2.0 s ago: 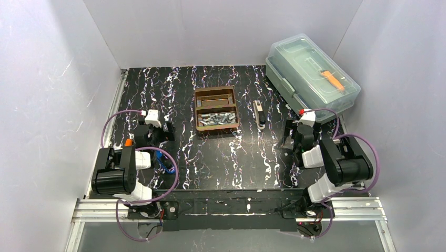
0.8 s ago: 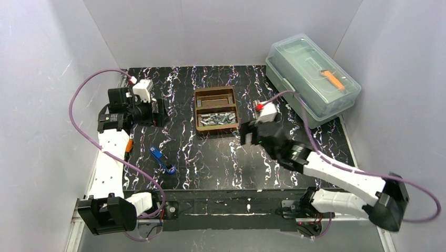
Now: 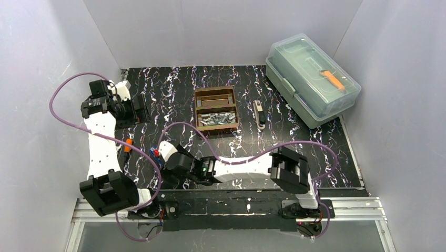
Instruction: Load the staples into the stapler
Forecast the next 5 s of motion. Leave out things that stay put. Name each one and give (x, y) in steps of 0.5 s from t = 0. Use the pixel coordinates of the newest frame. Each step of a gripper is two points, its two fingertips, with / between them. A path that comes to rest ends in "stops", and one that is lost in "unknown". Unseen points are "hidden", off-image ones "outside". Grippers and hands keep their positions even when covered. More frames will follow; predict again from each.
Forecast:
blue stapler: (163, 161) hidden (161, 162) (179, 159) (191, 157) (194, 158) (194, 158) (194, 159) (194, 159) hidden hidden
left gripper: (146, 121)/(132, 125) (145, 123)/(131, 127) (144, 123)/(130, 126) (157, 131)/(144, 132) (170, 147)/(157, 147) (174, 155)/(162, 156) (189, 158)/(176, 161) (198, 159)/(186, 163) (197, 159)/(189, 164) (199, 156)/(192, 159) (196, 156)/(190, 158)
right gripper: (163, 177)/(175, 171) (161, 175)/(171, 171) (162, 170)/(170, 165) (181, 166)/(188, 162) (194, 164)/(201, 160) (202, 166)/(212, 163) (218, 167)/(230, 165) (229, 168)/(243, 167) (229, 171)/(242, 169) (223, 169)/(235, 169) (220, 166)/(231, 167)

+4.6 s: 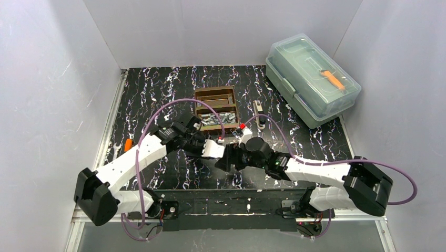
blue stapler: hidden hidden (198, 159) (198, 160) (198, 160) (195, 157) (191, 156) stops
left gripper: (200, 155)/(193, 157) (195, 156)/(188, 158) (191, 157)/(185, 159) (187, 157)/(181, 159) (179, 155)/(172, 157) (172, 146)/(165, 150) (163, 144)/(156, 149) (167, 138)/(159, 144) (172, 136)/(162, 145) (170, 125)/(159, 125) (169, 122)/(158, 120)
right gripper: (220, 168)/(232, 169) (220, 165)/(230, 167) (220, 163)/(229, 165) (218, 162)/(225, 166) (212, 161)/(220, 168) (211, 161)/(219, 168) (212, 166)/(219, 173) (211, 171)/(218, 178) (210, 174)/(219, 182) (216, 172)/(227, 175) (213, 153)/(225, 152)

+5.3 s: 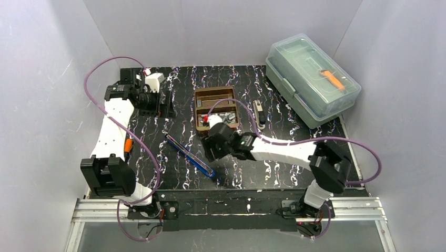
blue stapler: (190, 155) (190, 155) (186, 153) (183, 148) stops
beige and black stapler: (259, 114) (259, 114) (259, 114) (259, 114) (259, 114) hidden (259, 114) (259, 114) (259, 115) (258, 125) (237, 149)
left gripper: (169, 117)/(157, 116) (166, 116)/(152, 116) (162, 115)/(148, 116) (160, 115)/(146, 116) (160, 117)/(147, 118) (161, 120)/(147, 121) (161, 123)/(148, 123) (162, 123)/(149, 123) (162, 124)/(149, 124) stops
right gripper: (208, 160)/(219, 157) (198, 162)/(207, 158) (188, 162)/(197, 158) (184, 160)/(193, 156) (190, 160)/(200, 156) (217, 145)/(228, 144) (248, 134)/(259, 135) (252, 125)/(263, 126) (256, 122)/(264, 122) (255, 133)/(263, 133) (236, 161)/(244, 160)

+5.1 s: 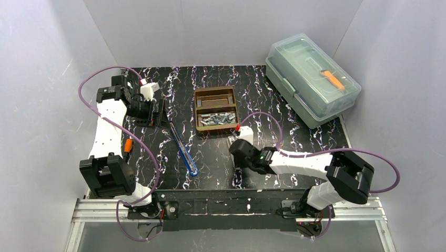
beige and black stapler: (234, 152) (219, 159) stops
brown tray with staples: (216, 109) (216, 109) (216, 109) (216, 109) (216, 109) (216, 109) (216, 109) (217, 109) (222, 110) (229, 111) (230, 111)
left gripper: (164, 127)/(151, 127) (164, 127)/(151, 127) (164, 126)/(151, 126) (164, 125)/(151, 125) (165, 127)/(152, 126) (166, 129)/(153, 129) (166, 133)/(154, 132) (166, 134)/(153, 133) stops
right gripper: (233, 164)/(242, 163) (216, 173)/(226, 171) (225, 151)/(235, 150) (234, 128)/(245, 127) (239, 118)/(250, 119) (242, 115)/(252, 116) (239, 116)/(247, 117) (238, 116)/(244, 116) (246, 118)/(252, 119) (261, 123)/(268, 124) (260, 117)/(269, 118)

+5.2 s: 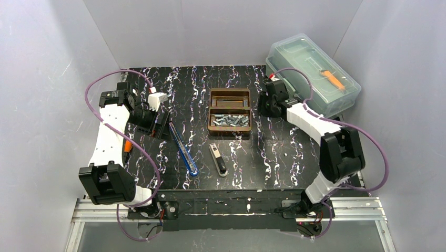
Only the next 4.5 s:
brown tray with staples: (230, 111) (230, 111) (231, 112) (242, 117) (251, 120) stops
left gripper: (164, 137)/(152, 135) (164, 138)/(152, 135) (165, 138)/(152, 136) (165, 139)/(152, 137) (165, 141)/(152, 138) (164, 145)/(151, 143) (178, 154)/(165, 157) (212, 157)/(199, 169) (221, 158)/(210, 169) (224, 159)/(216, 165)
right gripper: (259, 114)/(268, 116) (254, 114)/(261, 115) (250, 115)/(257, 115) (261, 120)/(267, 120) (269, 124)/(275, 124) (263, 125)/(274, 125) (252, 166)/(264, 166) stops

